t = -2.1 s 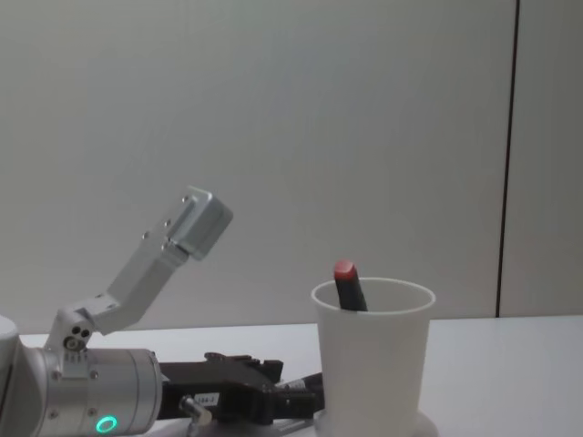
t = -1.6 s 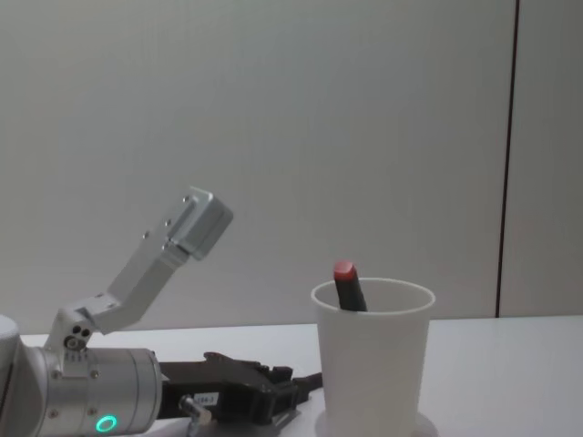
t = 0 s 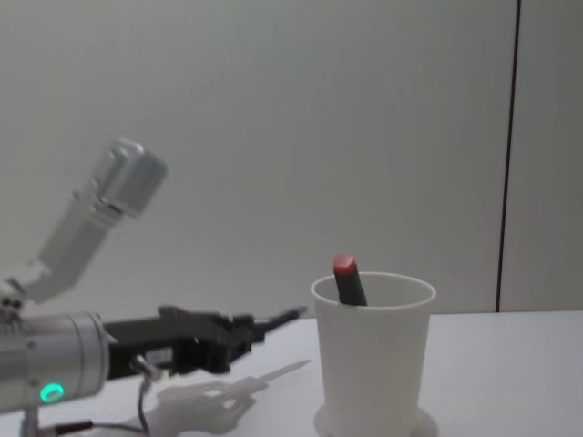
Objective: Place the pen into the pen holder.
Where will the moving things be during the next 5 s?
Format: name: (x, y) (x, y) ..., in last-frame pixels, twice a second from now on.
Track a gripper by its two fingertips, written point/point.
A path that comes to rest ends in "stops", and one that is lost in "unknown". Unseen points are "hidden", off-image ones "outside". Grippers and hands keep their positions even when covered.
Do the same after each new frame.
black ballpoint pen: (236, 342) (203, 229) (208, 194) (226, 186) (253, 207) (247, 185) (230, 150) (218, 131) (214, 143) (209, 157) (214, 141)
left gripper: (249, 322)/(261, 332) (212, 208)/(225, 218) (216, 173)/(230, 183) (236, 164)/(249, 176) (264, 185)/(277, 197) (255, 163)/(268, 174) (234, 129)/(249, 139) (220, 110)/(235, 121) (216, 123)/(231, 132) (212, 137)/(228, 144) (216, 121)/(232, 128)
right gripper: outside outside outside outside outside outside outside (507, 45)/(571, 89) (465, 29)/(532, 71) (436, 16)/(504, 58) (417, 2)/(484, 49)

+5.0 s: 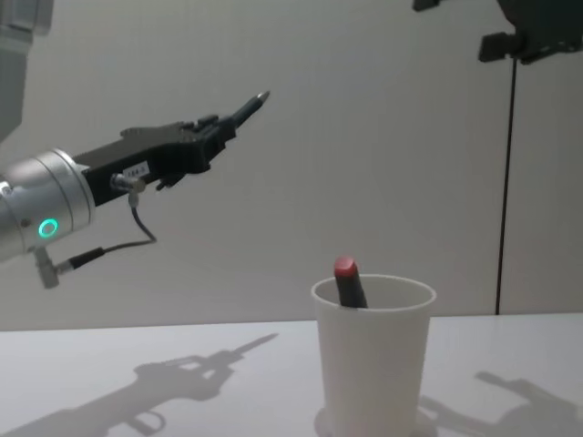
black ballpoint pen: (214, 141) (223, 111) (225, 103) (226, 97) stops
left gripper: (216, 121)/(232, 128) (224, 88)/(241, 96) (226, 80)/(244, 88) (227, 74)/(245, 82) stops
right gripper: (417, 2)/(484, 49) (356, 0)/(422, 20) (356, 3)/(419, 52) (356, 16)/(418, 81) (336, 15)/(399, 78) (301, 0)/(365, 56) (288, 9)/(347, 71) (278, 15)/(334, 86) (259, 18)/(313, 89) (231, 13)/(286, 84) (224, 17)/(280, 86)

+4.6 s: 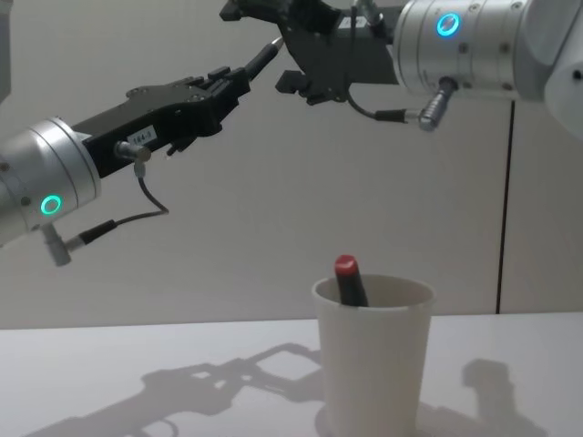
black ballpoint pen: (226, 96) (226, 96) (226, 95) (226, 95) (226, 84) (227, 78) stops
left gripper: (227, 73)/(245, 81) (227, 72)/(245, 80) (227, 72)/(245, 79) (227, 71)/(245, 78) (226, 61)/(245, 67) (226, 54)/(245, 61) stops
right gripper: (225, 12)/(281, 83) (224, 18)/(280, 87) (224, 25)/(280, 92) (223, 31)/(280, 96) (217, 12)/(269, 80) (209, 0)/(259, 53) (214, 0)/(263, 38) (224, 0)/(274, 57) (225, 0)/(275, 66) (226, 5)/(272, 72) (232, 20)/(264, 65)

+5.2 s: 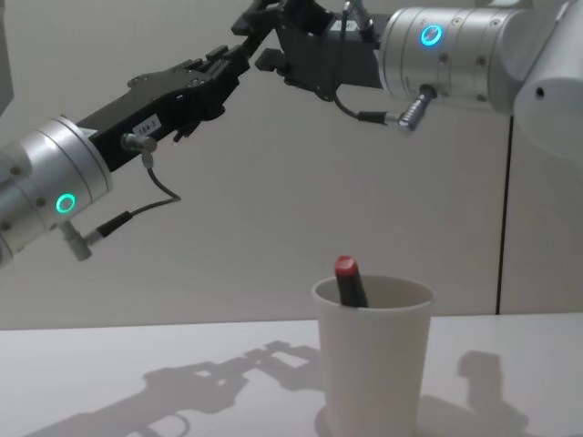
black ballpoint pen: (227, 76) (231, 81) (231, 81) (231, 81) (231, 81) (234, 77) (316, 34) (410, 0) (525, 5) (521, 27) (448, 61)
left gripper: (226, 52)/(245, 58) (226, 53)/(243, 58) (226, 53)/(243, 58) (226, 53)/(243, 58) (226, 53)/(243, 58) (217, 54)/(259, 56) (209, 55)/(266, 57) (199, 57)/(267, 58) (173, 59)/(239, 67) (116, 68)/(178, 88) (71, 74)/(131, 100)
right gripper: (237, 27)/(260, 60) (245, 38)/(254, 53) (245, 38)/(254, 53) (245, 38)/(254, 53) (245, 38)/(254, 53) (248, 35)/(257, 49) (335, 15)/(344, 22) (432, 0)/(442, 0) (547, 0)/(557, 0) (537, 0)/(544, 1) (450, 2)/(448, 7)

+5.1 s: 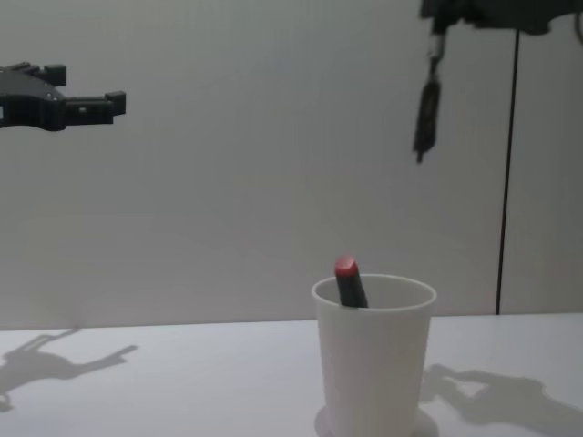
black ballpoint pen: (434, 67) (373, 150) (355, 251) (344, 330) stops
left gripper: (62, 75)/(121, 103) (50, 76)/(109, 105) (48, 76)/(107, 105) (46, 76)/(106, 106) (46, 76)/(106, 106) (46, 76)/(106, 106) (46, 76)/(106, 106) (46, 76)/(106, 106) (49, 77)/(108, 107) (59, 86)/(120, 117) (103, 122)/(169, 152)
right gripper: (433, 2)/(428, 8) (357, 88)/(351, 95) (312, 169)/(303, 176) (276, 230)/(261, 240) (287, 205)/(265, 218) (331, 136)/(316, 142) (385, 73)/(378, 73) (408, 50)/(406, 46) (448, 31)/(450, 27) (512, 28)/(511, 27) (522, 61)/(531, 62)

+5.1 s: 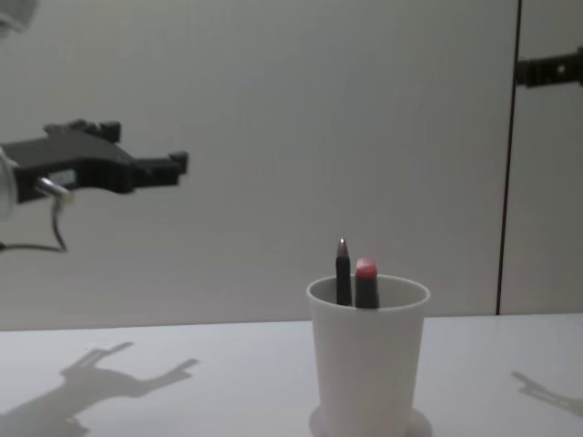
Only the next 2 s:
left gripper: (116, 132)/(184, 163) (177, 175)/(254, 205) (206, 193)/(291, 221) stops
right gripper: (517, 73)/(529, 74) (506, 136)/(514, 139) (501, 203)/(509, 212) (502, 224)/(510, 235) (502, 240)/(511, 253)

